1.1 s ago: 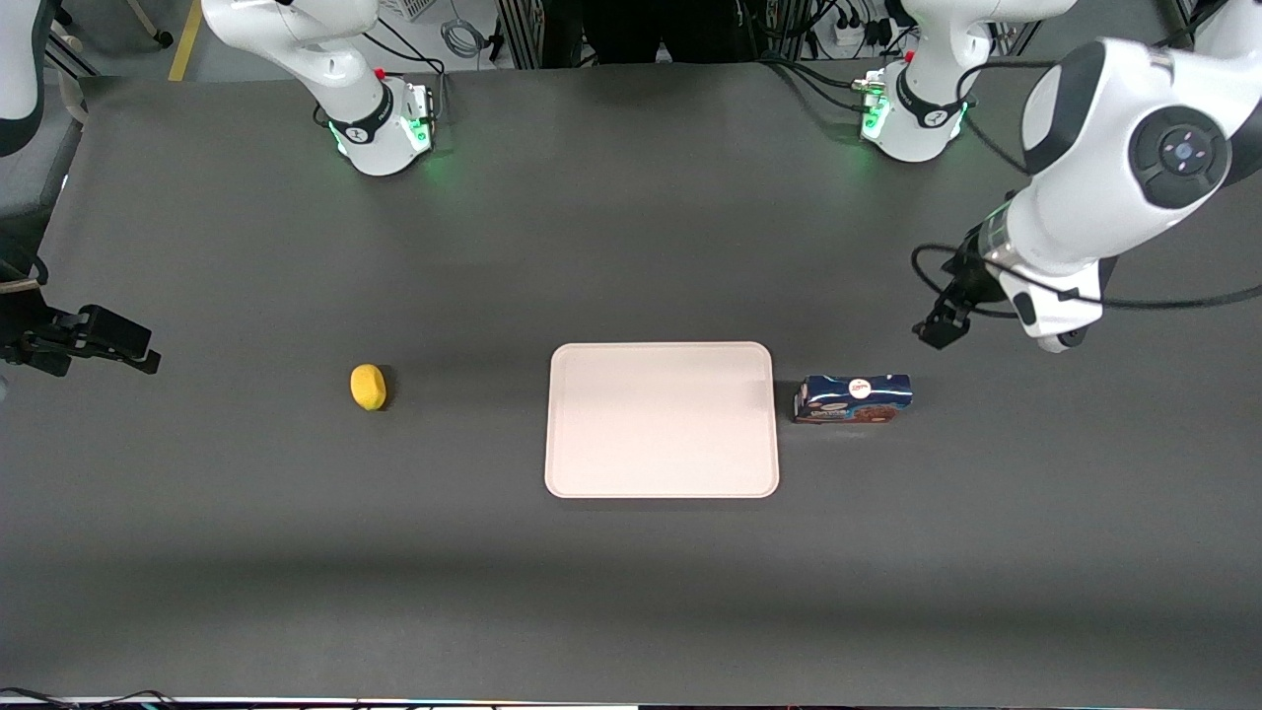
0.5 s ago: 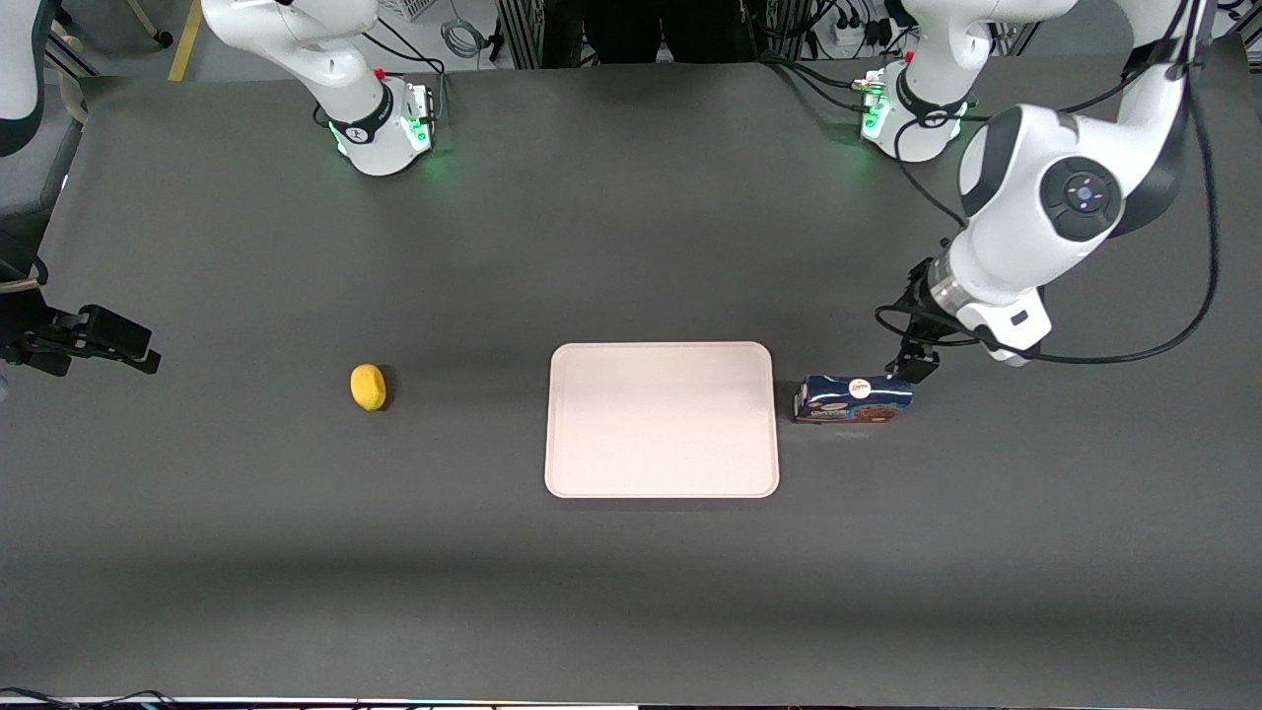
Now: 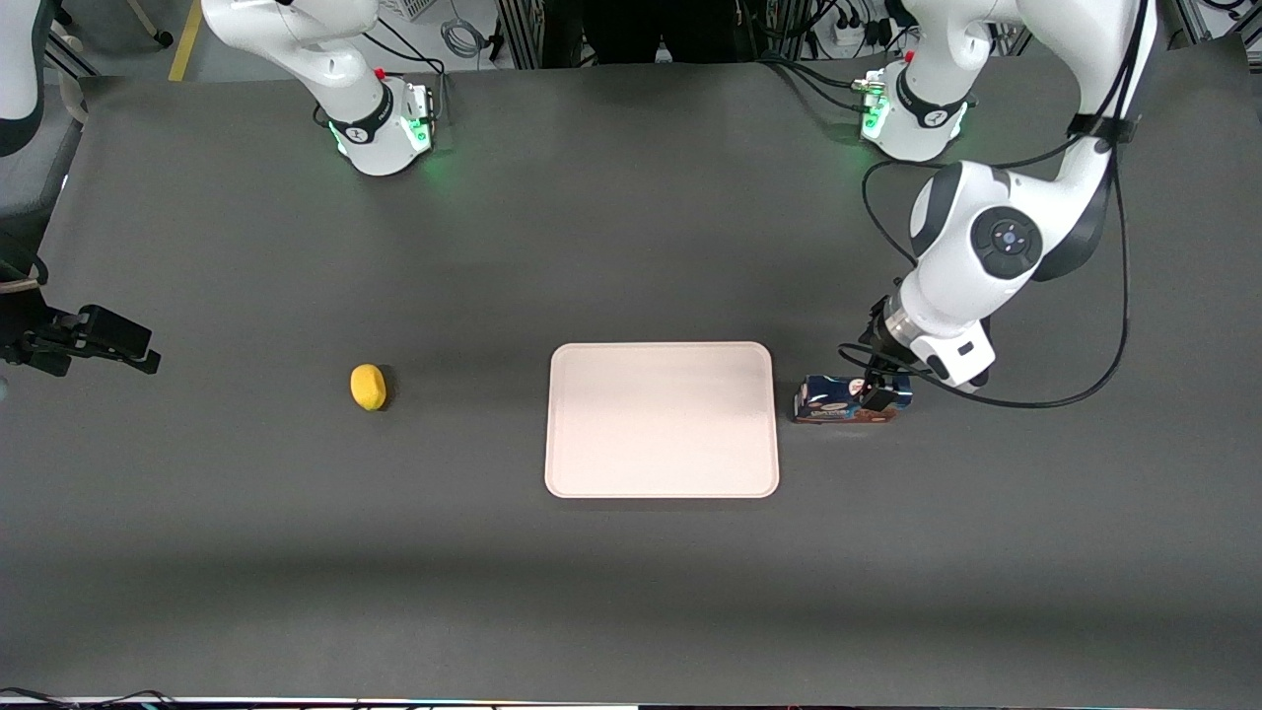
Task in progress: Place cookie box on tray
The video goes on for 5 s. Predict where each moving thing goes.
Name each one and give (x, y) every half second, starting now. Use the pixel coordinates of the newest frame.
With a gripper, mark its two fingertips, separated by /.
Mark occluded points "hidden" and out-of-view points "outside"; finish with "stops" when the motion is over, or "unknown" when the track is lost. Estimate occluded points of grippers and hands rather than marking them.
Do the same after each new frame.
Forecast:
blue cookie box: (852, 398) (852, 398) (852, 398) (852, 397) (855, 397) (855, 394) (833, 383) (797, 376) (777, 380) (773, 381) (749, 385)
right gripper: (905, 404)/(905, 369) (879, 408)/(880, 374) (870, 408)/(872, 376) (868, 406)/(870, 380) (869, 406)/(873, 385) (863, 404)/(872, 383) (831, 391)/(848, 375) (788, 381)/(810, 371) (766, 382)/(791, 376) (761, 383)/(787, 377) (738, 387)/(763, 383)

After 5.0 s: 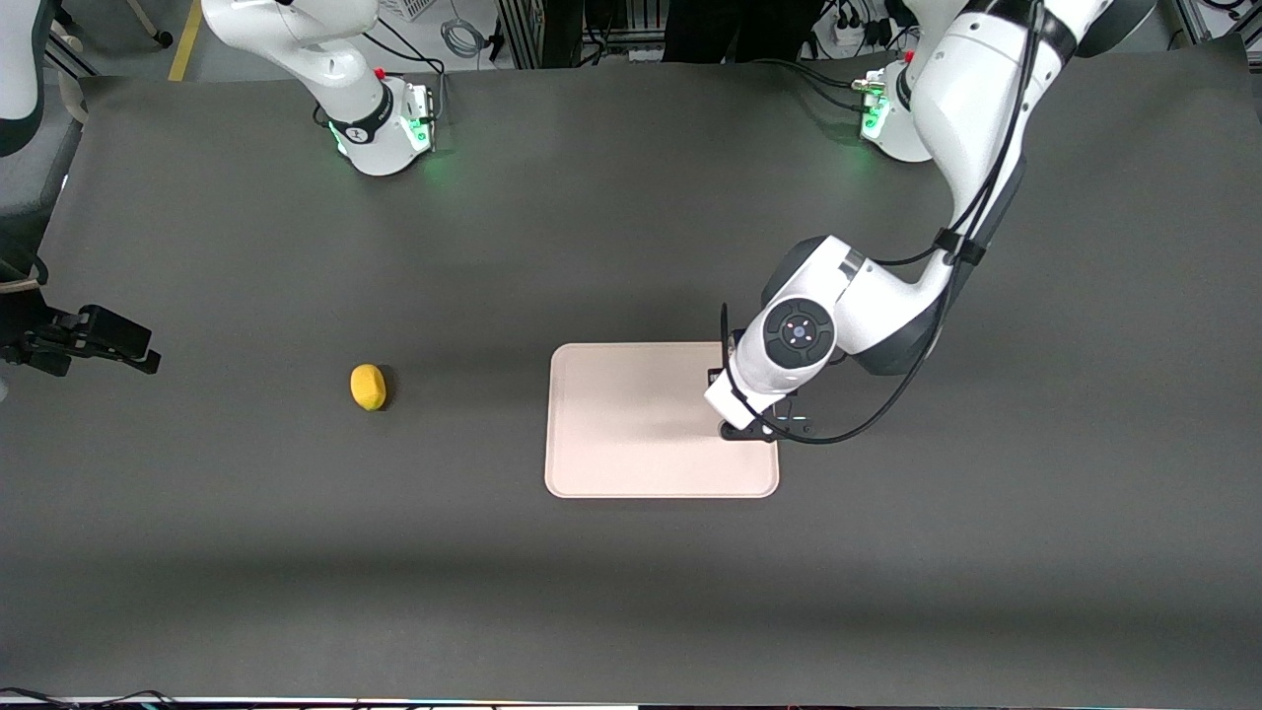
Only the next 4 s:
right gripper: (738, 387)/(763, 383) (731, 390)/(763, 386) (806, 396)/(846, 392) (1023, 383)/(1063, 379) (1202, 281)/(1238, 277) (1193, 201)/(1227, 197) (1191, 212)/(1225, 208) (1198, 219)/(1232, 215) (1209, 221)/(1242, 217)

